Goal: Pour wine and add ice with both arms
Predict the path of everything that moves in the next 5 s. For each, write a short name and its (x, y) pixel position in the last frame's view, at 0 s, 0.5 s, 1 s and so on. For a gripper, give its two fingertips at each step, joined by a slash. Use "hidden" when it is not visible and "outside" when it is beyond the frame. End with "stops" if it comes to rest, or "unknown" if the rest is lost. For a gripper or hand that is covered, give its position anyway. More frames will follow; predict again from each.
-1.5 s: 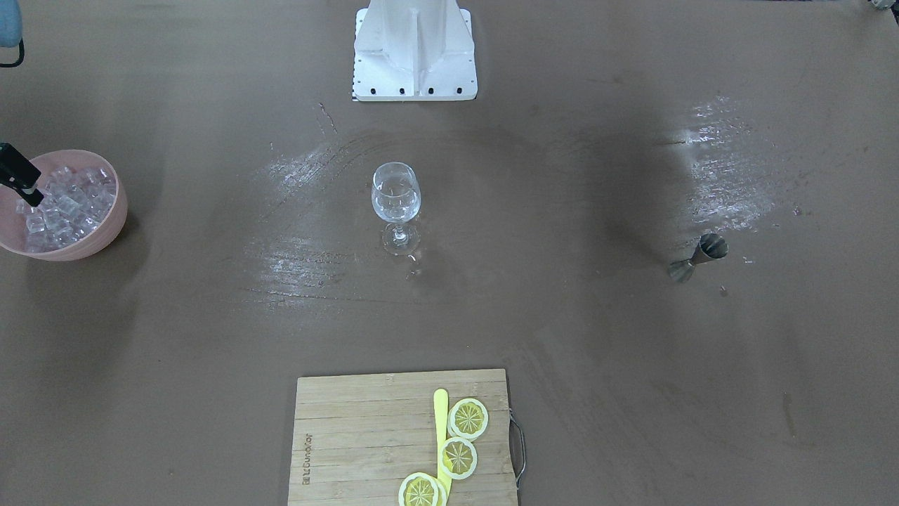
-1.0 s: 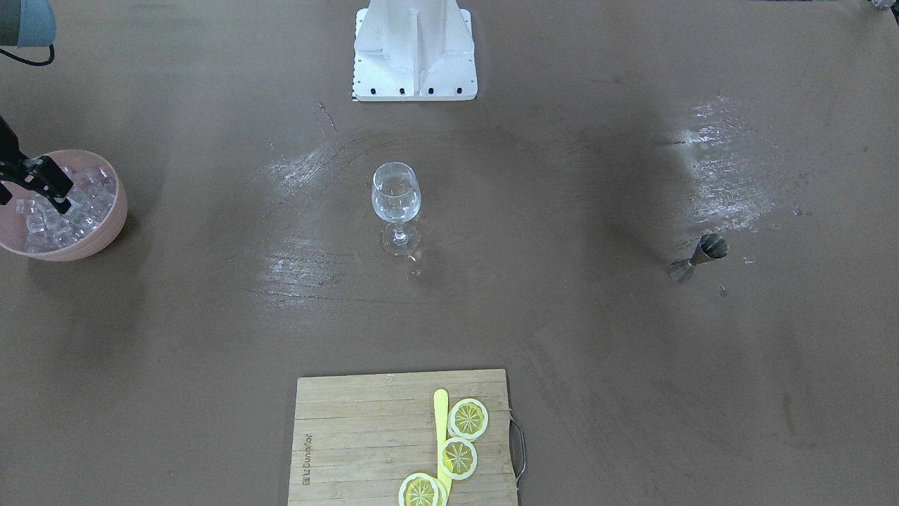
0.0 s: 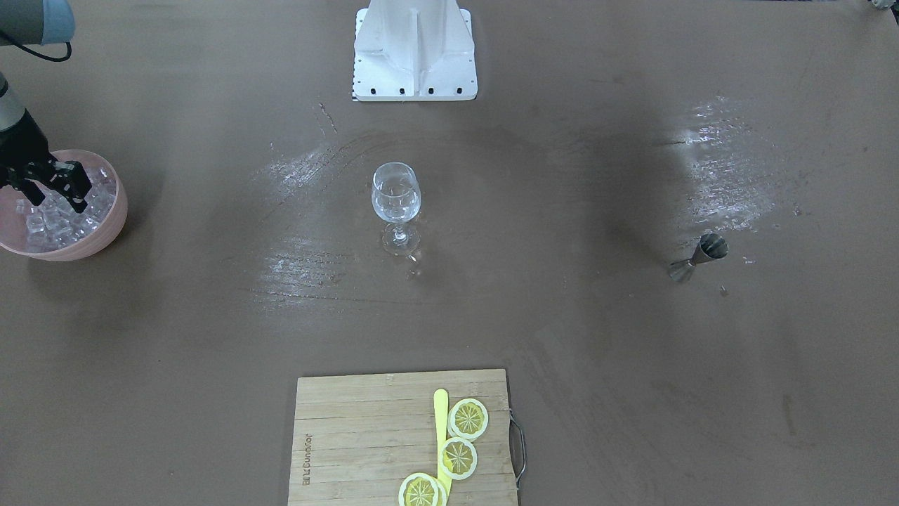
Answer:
clear ice cube: (63, 208) (63, 208) (63, 207) (63, 207) (92, 209) (122, 212) (193, 207) (305, 194) (341, 183) (364, 173) (380, 164)
robot's right gripper: (84, 211)/(41, 204) (78, 205)/(41, 200) (83, 207)/(47, 202) (78, 207)/(60, 205) (78, 205)/(65, 203) (106, 204)/(92, 205) (215, 208)/(200, 211) (322, 191)/(306, 193) (369, 178)/(354, 181) (390, 167)/(375, 169) (392, 160)/(377, 161)

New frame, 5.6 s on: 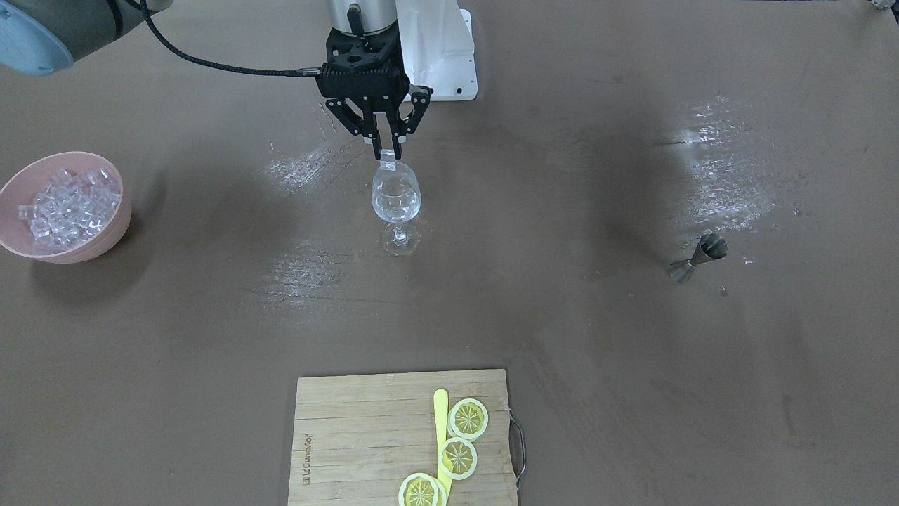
clear ice cube: (388, 159) (392, 181) (396, 201) stops
robot's right gripper: (400, 158)/(385, 158) (402, 158)/(386, 158) (406, 159)/(384, 160) (425, 153)/(366, 156) (421, 150)/(360, 153) (345, 156)/(281, 161) (205, 190)/(134, 195) (47, 191)/outside outside outside outside

